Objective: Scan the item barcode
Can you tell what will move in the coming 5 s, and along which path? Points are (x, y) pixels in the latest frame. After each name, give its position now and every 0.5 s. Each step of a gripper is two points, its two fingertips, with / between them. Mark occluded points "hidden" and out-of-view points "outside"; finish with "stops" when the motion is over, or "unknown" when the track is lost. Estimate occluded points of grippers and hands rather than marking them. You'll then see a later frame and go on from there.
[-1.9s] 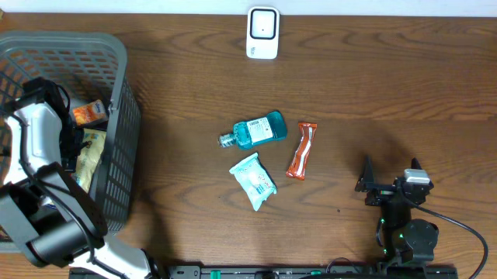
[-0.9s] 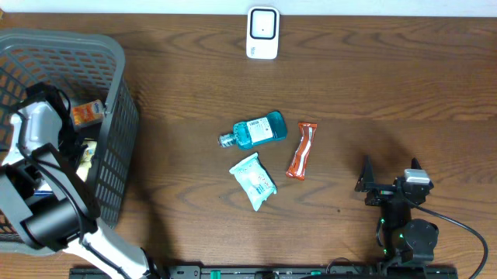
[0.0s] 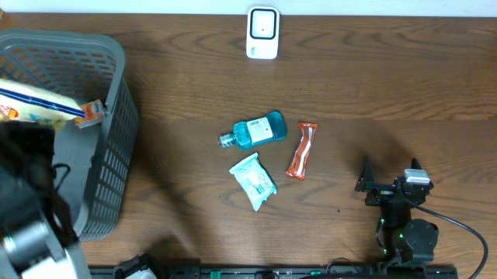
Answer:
yellow snack bag: (35, 105) (141, 98) (249, 99) (335, 106) (333, 130) stops
robot's left gripper: (24, 126)/(24, 124) (142, 95)/(144, 94) (278, 77)/(279, 77) (330, 105)/(331, 105) (326, 111)/(338, 118) (269, 77)/(289, 85) (84, 65)/(115, 56) (29, 110)/(60, 91) (65, 126)/(90, 111) (65, 122)/(99, 108) (73, 120)/(106, 108)

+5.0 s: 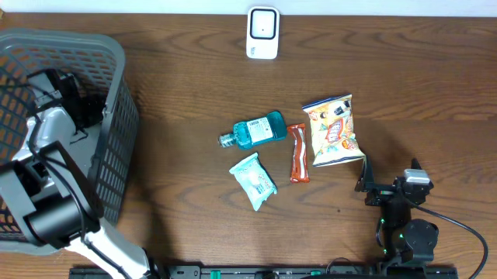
small orange box: hidden hidden hidden (122, 81) (234, 114) hidden hidden (273, 157) stops
robot's left gripper: (73, 120)/(106, 108) (78, 115)/(95, 109) (57, 97)/(76, 89) (132, 79)/(155, 80) (264, 137)/(281, 146) (271, 146)/(288, 155) (250, 135)/(282, 150) (191, 16)/(242, 35) (127, 20)/(191, 37) (26, 74)/(116, 82) outside/(5, 169)

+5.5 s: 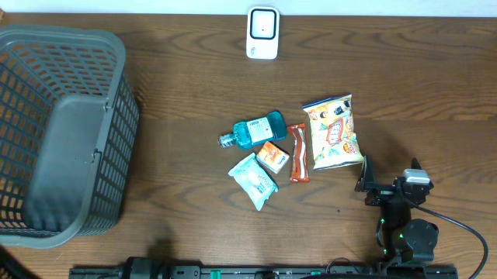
red-orange candy bar: (299, 153) (299, 153) (299, 153) (299, 153) (299, 153) (299, 153) (299, 153) (295, 155) (294, 155) (294, 160) (294, 162)
robot's right gripper: (367, 156)/(411, 158) (330, 172)/(355, 162) (315, 195)/(329, 176) (332, 170)/(361, 167) (279, 148)/(296, 139) (296, 135)/(296, 135) (305, 137)/(305, 137) (302, 155)/(302, 155) (302, 124)/(302, 124) (300, 151)/(300, 151) (295, 137)/(295, 137)

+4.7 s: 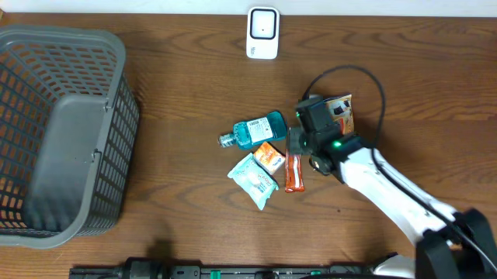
red-orange candy bar: (294, 163) (294, 162) (295, 169) (296, 170) (297, 173) (297, 174) (300, 174) (314, 171) (340, 141) (367, 153) (394, 166)
robot's right gripper: (297, 133)/(297, 133) (295, 145)/(295, 145) (297, 145)/(297, 145) (295, 172)/(295, 172) (290, 163)/(305, 163) (282, 172)/(315, 176) (295, 178)/(316, 183) (315, 186)/(315, 186) (337, 144)/(337, 144) (353, 152)/(357, 153) (338, 164)/(356, 165)

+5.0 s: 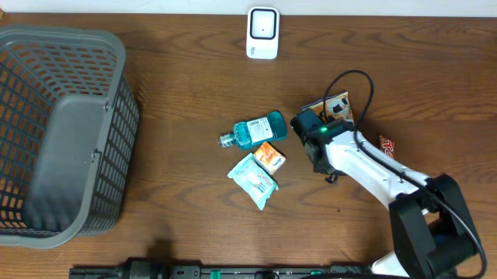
red-orange candy bar: (394, 166) hidden hidden hidden (393, 169) (394, 169) (396, 167) (384, 170) (354, 171) (333, 153) (342, 165)
robot's right gripper: (338, 164)/(356, 165) (373, 164)/(394, 175) (375, 180)/(399, 187) (393, 188)/(393, 188) (377, 170)/(388, 171) (364, 157)/(400, 157) (387, 158)/(417, 163) (398, 170)/(398, 170) (347, 167)/(347, 167) (330, 151)/(330, 151) (331, 162)/(345, 158)

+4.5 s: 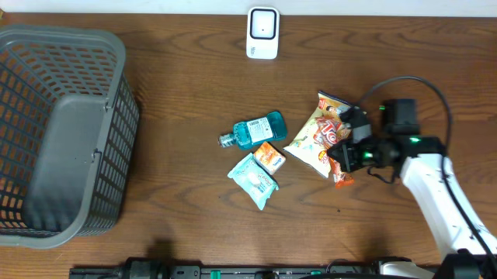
red-orange candy bar: (333, 153) (342, 165) (350, 177) (352, 179) (352, 179) (352, 180) (357, 180) (321, 178) (279, 165) (268, 149) (270, 121)
robot's right gripper: (330, 151)/(330, 151) (331, 162)/(345, 158) (328, 156)/(364, 148) (329, 152)/(371, 146) (340, 166)/(385, 166) (344, 193)/(373, 191) (361, 183)/(366, 182) (314, 189)/(314, 189) (271, 179)/(271, 179) (259, 153)/(259, 153) (255, 131)/(255, 131)

